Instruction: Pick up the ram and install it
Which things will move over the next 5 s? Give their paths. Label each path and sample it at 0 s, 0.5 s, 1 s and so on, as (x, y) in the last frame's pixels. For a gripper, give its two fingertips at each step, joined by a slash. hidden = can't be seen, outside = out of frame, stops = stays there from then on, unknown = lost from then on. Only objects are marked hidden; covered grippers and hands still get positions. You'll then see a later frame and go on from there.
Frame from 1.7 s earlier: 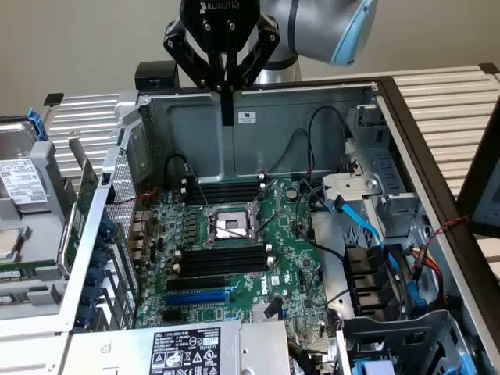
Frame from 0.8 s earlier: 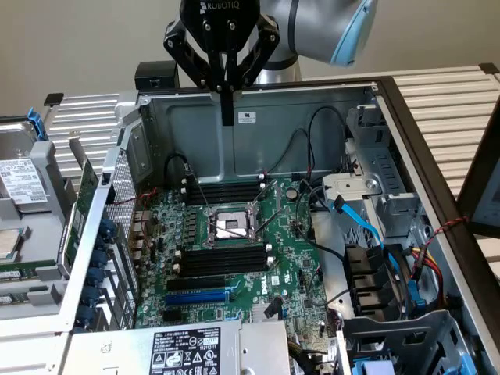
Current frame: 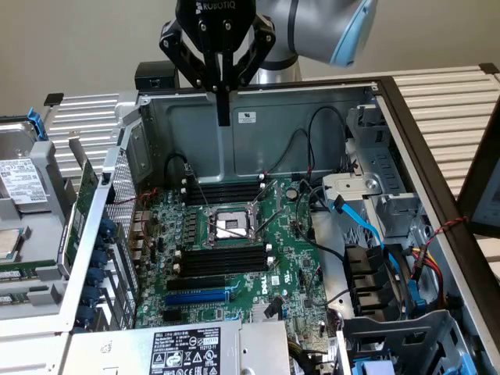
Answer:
black Robotiq gripper: (221, 126)/(227, 126) (210, 127)/(216, 127) (195, 128)/(201, 128) (177, 129)/(183, 129) (159, 130)/(165, 130) (140, 132)/(147, 132) (121, 134)/(127, 134) (102, 135)/(108, 135) (82, 137)/(89, 137) (63, 138)/(69, 138) (44, 140)/(50, 140)

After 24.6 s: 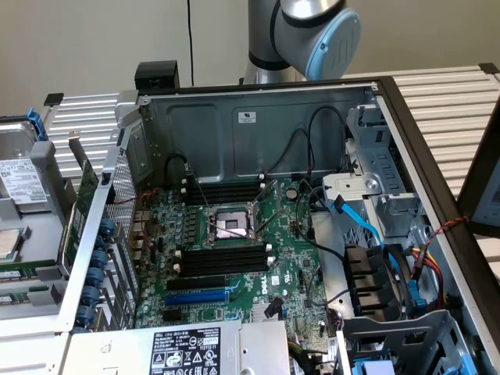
black Robotiq gripper: outside outside outside outside (0, 268)/(4, 238) (0, 273)/(7, 243) (0, 279)/(10, 249) (2, 284)/(13, 255) (4, 290)/(15, 260) (6, 294)/(17, 264) (8, 298)/(19, 267)

